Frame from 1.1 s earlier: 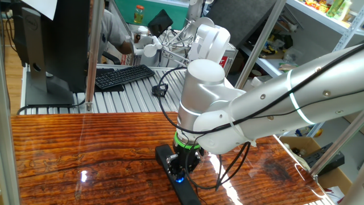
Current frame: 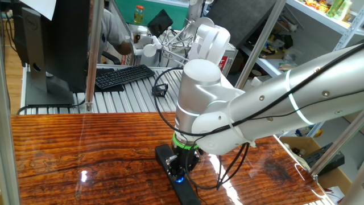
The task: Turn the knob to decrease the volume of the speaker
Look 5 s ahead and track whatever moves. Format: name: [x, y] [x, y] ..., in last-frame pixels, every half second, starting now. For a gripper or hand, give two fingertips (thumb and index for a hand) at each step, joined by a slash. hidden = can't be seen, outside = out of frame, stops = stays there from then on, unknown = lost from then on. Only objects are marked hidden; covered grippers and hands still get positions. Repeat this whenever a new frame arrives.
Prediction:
human hand on the right: [138, 42]/[137, 36] [138, 42]/[137, 36] [138, 42]/[137, 36] [138, 42]/[137, 36] [138, 41]/[137, 36] [138, 41]/[137, 36] [139, 40]/[138, 35] [140, 37]/[139, 32] [142, 33]/[141, 28] [144, 30]/[143, 25] [148, 27]/[146, 22]
gripper: [175, 179]/[181, 178] [175, 179]/[181, 178] [175, 179]/[181, 178] [173, 180]/[182, 178] [173, 179]/[182, 177] [172, 180]/[182, 178] [170, 179]/[185, 177] [173, 178]/[188, 176] [176, 175]/[191, 173] [182, 173]/[192, 172] [186, 171]/[196, 170]

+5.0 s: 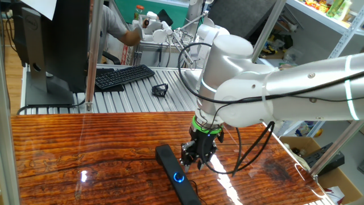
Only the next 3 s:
gripper: [186, 171]/[196, 170] [190, 171]/[200, 169] [193, 172]/[203, 169] [195, 172]/[203, 170] [199, 171]/[199, 171] stops

